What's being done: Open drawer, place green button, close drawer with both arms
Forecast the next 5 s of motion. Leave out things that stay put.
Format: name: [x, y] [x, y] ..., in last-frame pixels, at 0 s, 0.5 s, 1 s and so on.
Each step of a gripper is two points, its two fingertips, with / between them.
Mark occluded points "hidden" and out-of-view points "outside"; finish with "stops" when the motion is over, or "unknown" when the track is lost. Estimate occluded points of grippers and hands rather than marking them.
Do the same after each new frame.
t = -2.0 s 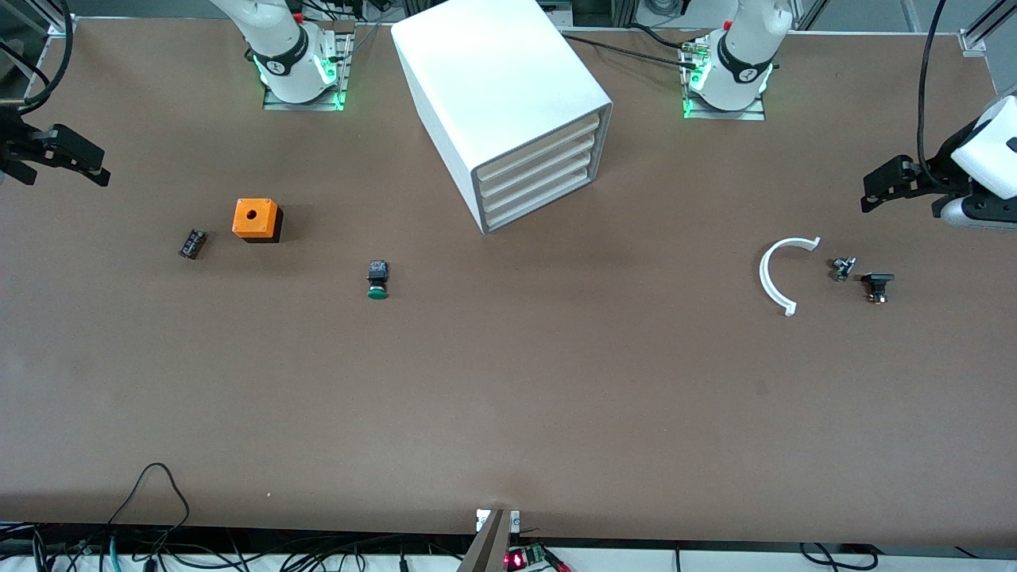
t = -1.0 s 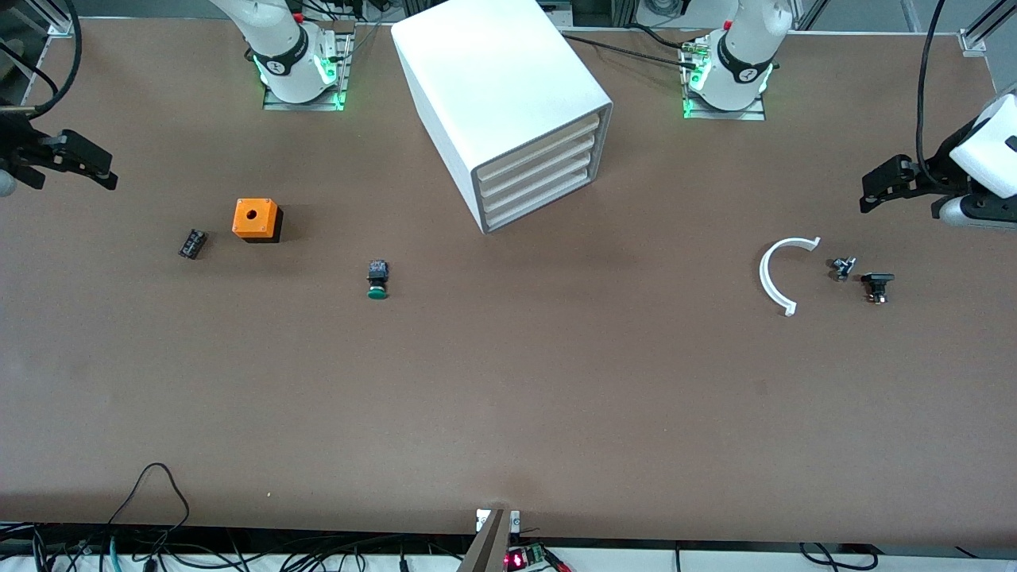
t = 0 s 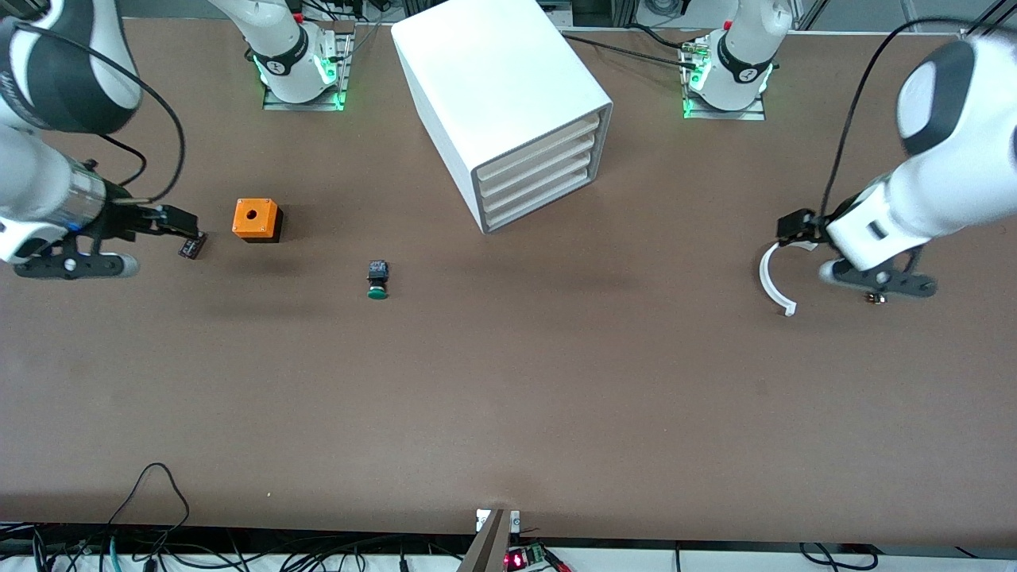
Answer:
green push button: [378, 280] [378, 280] [378, 280] [378, 280] [378, 280] [378, 280] [378, 280] [378, 283] [375, 290] [372, 296] [454, 248]
white drawer: [515, 162] [515, 162] [515, 162] [515, 162] [515, 162] [515, 162] [516, 165] [549, 201] [559, 212] stops
robot's left gripper: [781, 240]/[837, 251] [695, 243]/[732, 253] [611, 218]/[634, 227] [572, 199]/[589, 212] [547, 182]/[565, 195] [536, 172]/[547, 180] [542, 180]/[545, 183] [581, 227]/[583, 229] [588, 249]/[595, 254] [602, 263]/[623, 277] [665, 292]/[687, 306]
robot's right gripper: [136, 235]/[193, 235] [217, 273]/[268, 270] [286, 278]/[331, 275] [326, 277]/[368, 274] [349, 275]/[389, 272] [354, 273]/[392, 270] [366, 273]/[388, 271] [370, 275]/[387, 273] [358, 285]/[378, 283] [358, 289]/[379, 279] [435, 257]/[449, 238]

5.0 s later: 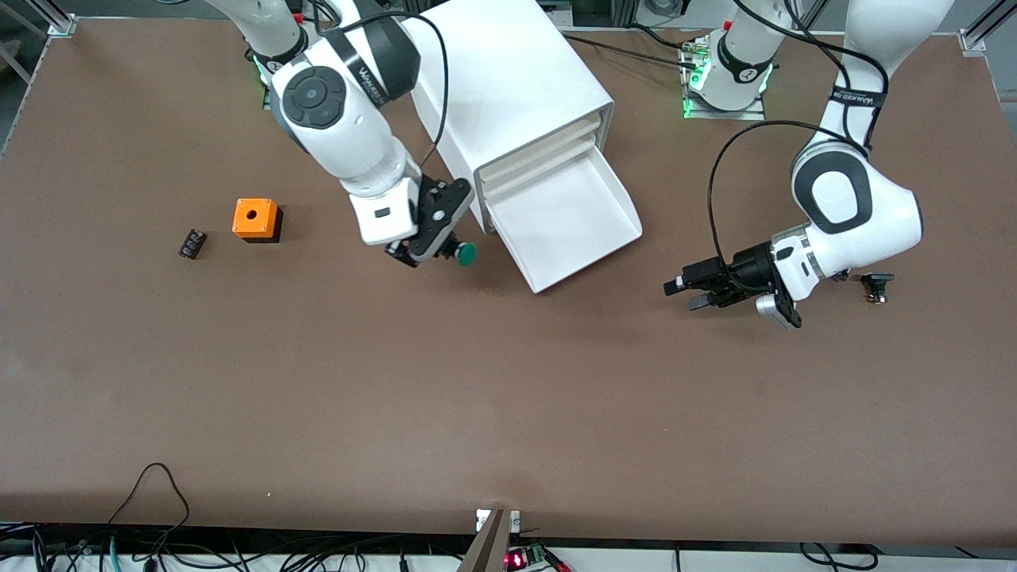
green push button: [454, 248] [540, 221] [555, 214] [560, 216] [561, 219] [559, 221] [559, 221] [559, 221] [559, 220] [558, 219] hidden
white drawer: [561, 216] [561, 216] [561, 216] [561, 216] [561, 216] [561, 216] [561, 216] [561, 216] [559, 215] [557, 213] [542, 196]
robot's left gripper: [665, 292]/[687, 306] [741, 285]/[780, 312] [820, 246]/[875, 271] [862, 217]/[929, 229] [862, 222]/[928, 226] [863, 224]/[928, 223] [817, 241]/[877, 241] [672, 299]/[720, 288] [592, 314]/[632, 298] [574, 283]/[613, 271] [550, 244]/[589, 237]
robot's right gripper: [435, 257]/[449, 238] [517, 240]/[521, 219] [539, 236]/[538, 217] [549, 234]/[546, 215] [547, 237]/[543, 220] [548, 243]/[543, 213] [502, 263]/[515, 223] [416, 292]/[462, 263] [316, 286]/[375, 281] [186, 242]/[249, 255] [73, 235]/[136, 246]

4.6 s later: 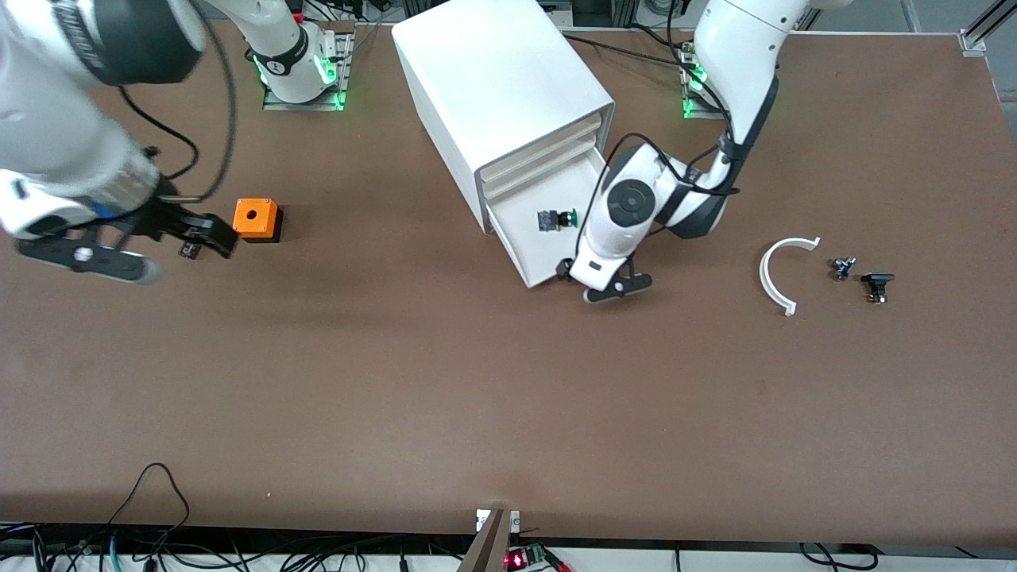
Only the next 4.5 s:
white drawer: [556, 213] [540, 193] [524, 173] [515, 162] stops
robot's left gripper: [568, 277]/[607, 266] [546, 237]/[586, 231] [530, 210]/[569, 208] [574, 258]/[615, 248] [680, 277]/[728, 267] [822, 239]/[882, 241] [880, 208]/[944, 214] [880, 208]/[944, 214] [883, 208]/[948, 214] [874, 208]/[939, 215]
robot's right gripper: [164, 236]/[227, 252] [64, 231]/[128, 241] [61, 212]/[125, 220] [64, 185]/[128, 192] [59, 184]/[123, 191] [48, 180]/[114, 187] [41, 180]/[108, 186] stops

